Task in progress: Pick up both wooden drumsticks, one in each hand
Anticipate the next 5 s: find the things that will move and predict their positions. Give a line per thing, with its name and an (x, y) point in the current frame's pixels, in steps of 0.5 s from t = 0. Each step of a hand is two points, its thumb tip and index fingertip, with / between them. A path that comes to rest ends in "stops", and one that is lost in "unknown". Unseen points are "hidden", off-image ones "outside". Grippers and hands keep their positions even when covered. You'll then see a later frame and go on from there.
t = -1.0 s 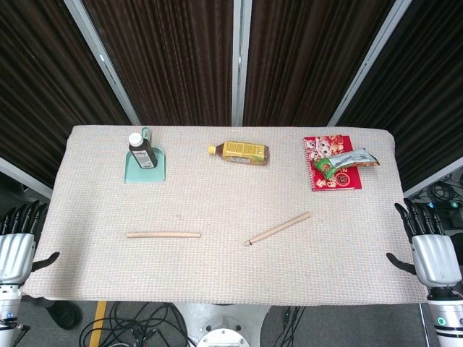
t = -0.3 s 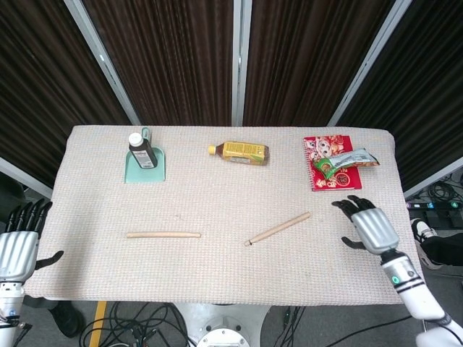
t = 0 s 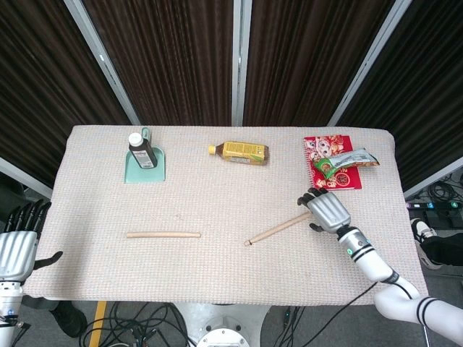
wooden drumstick: (163, 235) (163, 235) (163, 235) (163, 235) (163, 235) (163, 235) (163, 235) (163, 235) (164, 232) (166, 226) (177, 216)
wooden drumstick: (279, 228) (279, 228) (279, 228) (277, 227) (278, 220) (300, 196) (306, 197) (308, 198) (310, 199) (311, 201) (296, 217)
left robot hand: (62, 252)/(51, 202) (62, 252)/(50, 203) (61, 253)/(49, 204) (61, 253)/(49, 204) (81, 241)/(79, 199) (133, 228)/(135, 204) (139, 237)/(141, 220) (140, 239)/(143, 226) (141, 239)/(143, 228) (143, 238)/(144, 228) (156, 229)/(150, 223)
right robot hand: (310, 225)/(299, 203) (300, 224)/(292, 213) (297, 223)/(290, 215) (296, 222)/(290, 215) (298, 217)/(294, 210) (322, 200)/(320, 191) (329, 201)/(326, 193) (330, 203)/(328, 194) (331, 204)/(329, 196) (332, 206)/(331, 198) (315, 225)/(314, 217)

